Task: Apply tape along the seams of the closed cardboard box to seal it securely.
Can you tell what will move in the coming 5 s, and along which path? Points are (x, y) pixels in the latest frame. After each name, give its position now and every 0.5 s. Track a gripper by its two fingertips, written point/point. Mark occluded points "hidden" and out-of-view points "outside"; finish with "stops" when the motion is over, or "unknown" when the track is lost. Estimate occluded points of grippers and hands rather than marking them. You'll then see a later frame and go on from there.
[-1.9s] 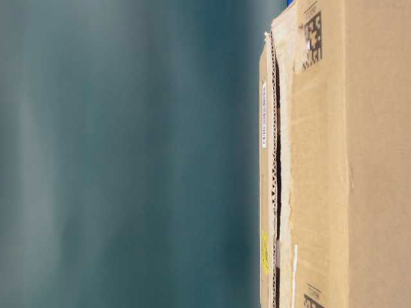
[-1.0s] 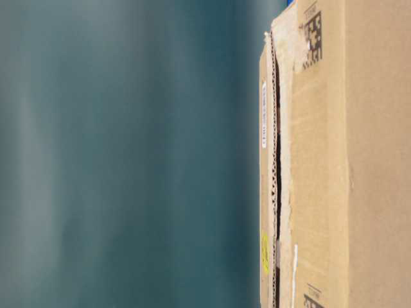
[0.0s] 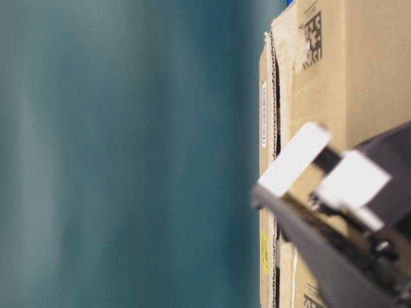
tan tape strip: hidden hidden hidden (359, 57) (264, 96) (244, 137) (265, 160) (274, 173) (275, 176) stops
left gripper: (410, 87)/(410, 138) (410, 124)/(410, 132) (410, 103)/(410, 109) (294, 84)/(302, 92) (194, 125)/(204, 130) (181, 162)/(190, 166) (217, 188)/(225, 193) (247, 206)/(253, 213) (254, 210)/(259, 218) (257, 212)/(262, 220) (258, 213)/(263, 221)
right gripper: outside outside outside outside outside outside outside outside (150, 65)/(143, 67) (174, 125)/(163, 127) (230, 170)/(213, 171)

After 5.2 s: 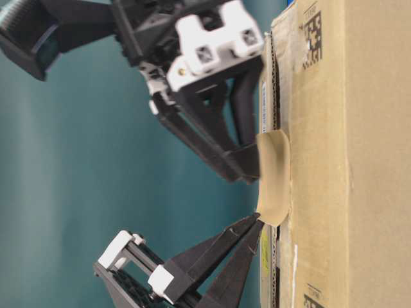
tan tape strip: (274, 178) (276, 176) (279, 178) (280, 180) (279, 182) (280, 183) (281, 184) (280, 184) (280, 184) (287, 184) (286, 184)
left gripper: (258, 214)/(263, 221) (258, 214)/(264, 220) (238, 200)/(273, 226) (226, 191)/(277, 230) (219, 190)/(268, 230) (204, 191)/(251, 229) (177, 195)/(203, 214) (203, 188)/(211, 193) (269, 175)/(277, 180) (282, 191)/(289, 196) (277, 216)/(286, 220)
right gripper: (253, 182)/(234, 181) (283, 178)/(264, 179) (285, 180)/(267, 179) (287, 180)/(269, 180) (284, 170)/(267, 171) (278, 147)/(261, 151) (216, 138)/(205, 140) (201, 158)/(194, 159) (257, 186)/(249, 187) (283, 179)/(276, 179) (282, 143)/(276, 144)

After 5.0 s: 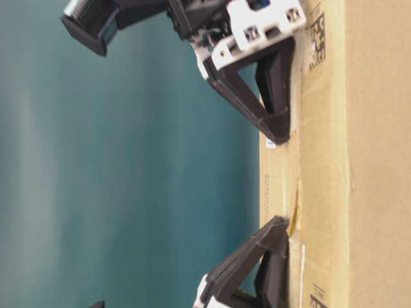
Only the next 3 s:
left gripper: (279, 217)/(287, 221) (222, 184)/(231, 189) (252, 189)/(261, 194) (282, 194)/(291, 198) (293, 218)/(302, 222) (183, 269)/(193, 270) outside
right gripper: (283, 142)/(277, 143) (222, 168)/(216, 169) (253, 158)/(248, 158) (284, 147)/(279, 147) (298, 127)/(292, 128) (214, 82)/(207, 83) outside

